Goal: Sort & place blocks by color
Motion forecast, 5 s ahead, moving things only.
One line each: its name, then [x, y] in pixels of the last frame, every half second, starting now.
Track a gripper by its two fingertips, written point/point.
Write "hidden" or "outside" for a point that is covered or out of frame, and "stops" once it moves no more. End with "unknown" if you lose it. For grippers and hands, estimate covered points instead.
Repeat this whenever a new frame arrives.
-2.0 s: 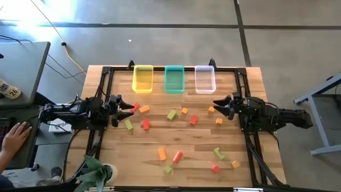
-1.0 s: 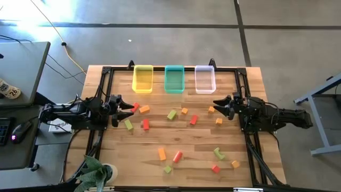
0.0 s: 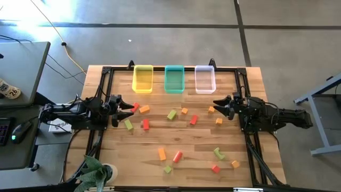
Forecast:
robot's left gripper: [135, 108]/[134, 114] [135, 108]/[134, 114] [135, 108]/[134, 113] [135, 107]/[134, 113] [135, 108]/[134, 113] [131, 93]/[131, 99] [139, 89]/[142, 96] [146, 99]/[148, 106] [146, 104]/[148, 110] [145, 105]/[147, 111] [145, 108]/[146, 111]

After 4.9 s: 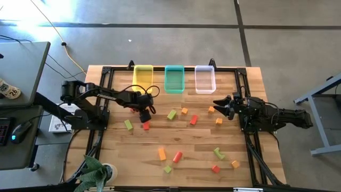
robot's left gripper: [145, 107]/[147, 111] [150, 108]/[151, 110] [154, 87]/[156, 89] [144, 79]/[146, 79] [143, 78]/[146, 80] [144, 78]/[149, 81] [151, 79]/[156, 82] stops
robot's right gripper: [213, 106]/[213, 102] [213, 106]/[213, 102] [213, 106]/[213, 102] [213, 106]/[213, 102] [213, 106]/[213, 103] [214, 103]/[214, 100] [215, 99]/[215, 97] [219, 97]/[223, 96] [221, 106]/[228, 103] [221, 111]/[227, 107] [225, 111]/[230, 106]

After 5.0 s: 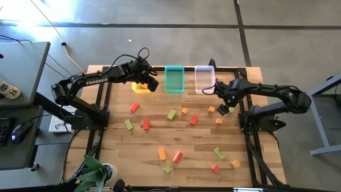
green cube: [230, 110] [230, 110] [230, 110] [231, 109] [231, 108] [207, 77] [207, 75] [205, 76] [204, 79] [203, 77] [201, 83]
robot's left gripper: [152, 78]/[156, 82] [152, 78]/[156, 82] [152, 78]/[156, 82] [152, 78]/[156, 82] [153, 78]/[156, 82] [153, 79]/[157, 82] [152, 89]/[156, 92] [146, 101]/[151, 104] [143, 113]/[149, 114] [142, 120]/[149, 120] [141, 120]/[147, 122]
robot's right gripper: [225, 111]/[230, 106] [227, 112]/[232, 106] [229, 113]/[233, 108] [231, 113]/[233, 111] [225, 109]/[228, 108] [207, 88]/[210, 87] [205, 73]/[207, 71] [204, 79]/[206, 78] [202, 81]/[206, 79] [201, 79]/[205, 76] [195, 71]/[200, 68]

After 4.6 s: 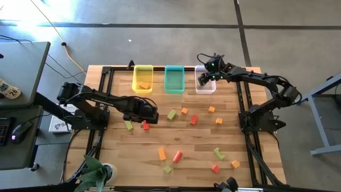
green cube: [202, 77] [201, 84] [201, 84] [201, 84] [201, 84] [201, 84] [201, 84] [201, 84] hidden hidden [201, 84]
red rectangular block: [146, 124] [146, 124] [143, 125] [143, 125] hidden hidden [172, 84] [168, 73] [167, 74] [170, 77] [172, 79]
robot's left gripper: [142, 120]/[149, 120] [141, 122]/[147, 123] [142, 123]/[148, 125] [142, 124]/[146, 125] [155, 123]/[155, 123] [174, 103]/[174, 103] [176, 87]/[176, 87] [170, 76]/[170, 76] [169, 76]/[169, 76] [172, 80]/[173, 81] [173, 80]/[174, 82]
robot's right gripper: [200, 77]/[204, 74] [195, 71]/[200, 67] [195, 72]/[200, 68] [196, 72]/[200, 68] [196, 71]/[201, 67] [195, 70]/[199, 66] [194, 70]/[199, 67] [193, 71]/[198, 69] [189, 82]/[194, 80] [188, 99]/[194, 98] [195, 122]/[201, 120]

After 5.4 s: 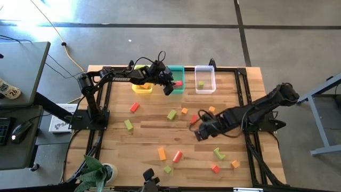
robot's left gripper: [174, 81]/[175, 84] [179, 76]/[181, 79] [182, 83]/[184, 87] [180, 85]/[182, 89] [169, 87]/[170, 91] [164, 86]/[165, 91] [163, 84]/[164, 89] [158, 86]/[160, 90] [152, 89]/[154, 93] [144, 91]/[147, 95] [139, 97]/[142, 100]
robot's right gripper: [201, 136]/[207, 134] [211, 150]/[216, 146] [217, 158]/[222, 153] [216, 156]/[221, 152] [215, 154]/[216, 153] [208, 150]/[208, 150] [193, 139]/[193, 139] [186, 114]/[186, 114] [189, 88]/[189, 88] [202, 75]/[202, 74] [204, 78]/[204, 78]

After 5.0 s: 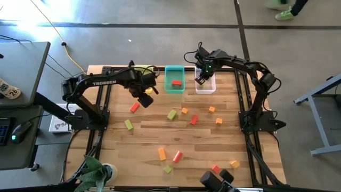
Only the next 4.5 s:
red rectangular block: [135, 107] [135, 107] [135, 107] [135, 107] [135, 107] [135, 107] [135, 106] hidden [168, 79] hidden
robot's left gripper: [139, 97]/[142, 100] [134, 104]/[137, 106] [133, 105]/[136, 107] [133, 106]/[136, 108] [132, 107]/[135, 109] [132, 107]/[135, 109] [139, 106]/[139, 107] [160, 91]/[160, 91] [171, 80]/[171, 80] [171, 83]/[172, 84]
robot's right gripper: [204, 78]/[204, 78] [202, 79]/[204, 76] [201, 78]/[204, 76] [202, 79]/[204, 76] [201, 79]/[204, 76] [201, 80]/[204, 78] [199, 79]/[201, 77] [193, 71]/[196, 69] [190, 66]/[193, 64] [188, 69]/[191, 67]

